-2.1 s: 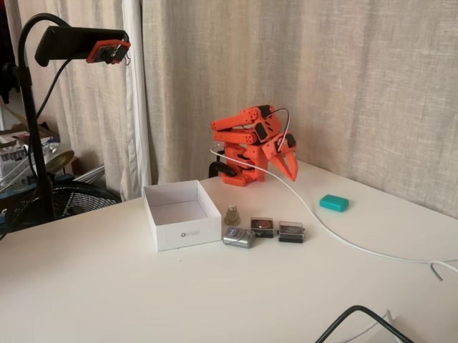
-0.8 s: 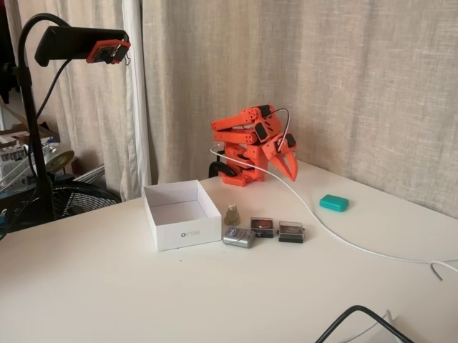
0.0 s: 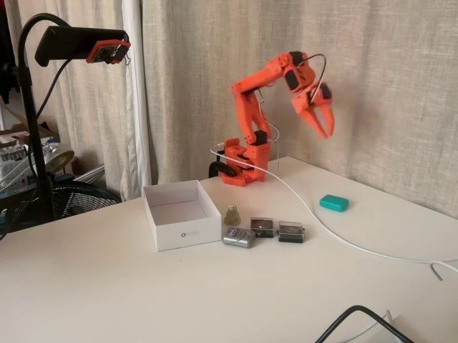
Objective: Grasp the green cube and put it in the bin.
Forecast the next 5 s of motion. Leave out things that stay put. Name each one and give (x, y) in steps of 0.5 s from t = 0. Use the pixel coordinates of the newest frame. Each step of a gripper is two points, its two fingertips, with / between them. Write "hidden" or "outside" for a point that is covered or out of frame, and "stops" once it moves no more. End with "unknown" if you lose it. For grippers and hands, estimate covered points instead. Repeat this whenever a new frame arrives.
gripper: (328, 140)/(331, 138) (327, 135)/(330, 133) (343, 139)/(355, 132) (336, 142)/(370, 126) (320, 134)/(376, 121) (320, 132)/(376, 119) (329, 134)/(388, 115) (336, 152)/(384, 138) (321, 182)/(364, 178) (317, 195)/(358, 195) (318, 200)/(353, 199)

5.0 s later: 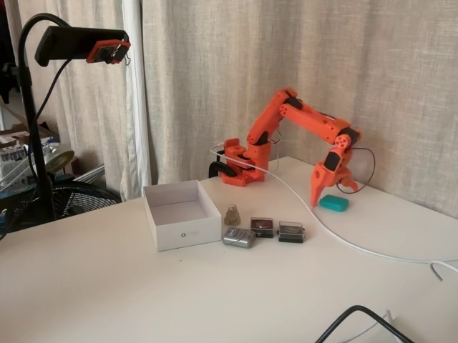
teal-green plastic case: (334, 203) (334, 203) (333, 203) (333, 204) (331, 204) (331, 204) (333, 205) (340, 200) (316, 177) (266, 177) (213, 199)
gripper: (318, 200)/(353, 199) (322, 207)/(359, 205) (323, 210)/(353, 208) (319, 205)/(349, 203) (322, 209)/(340, 207) (322, 209)/(337, 207) (325, 210)/(339, 209) (331, 210)/(347, 207) (330, 185)/(348, 181) (246, 175)/(247, 175) (192, 186)/(192, 186)

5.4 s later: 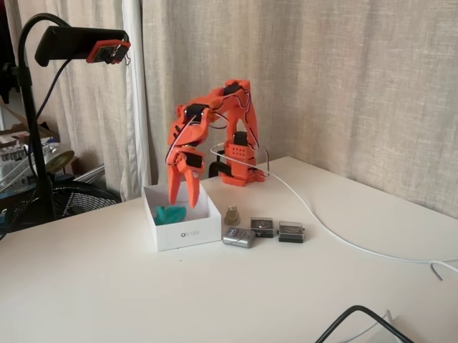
gripper: (173, 204)/(189, 211) (203, 208)/(226, 212) (333, 146)/(350, 138) (329, 154)/(339, 147) (312, 172)/(320, 165) (297, 183)/(305, 178) stops

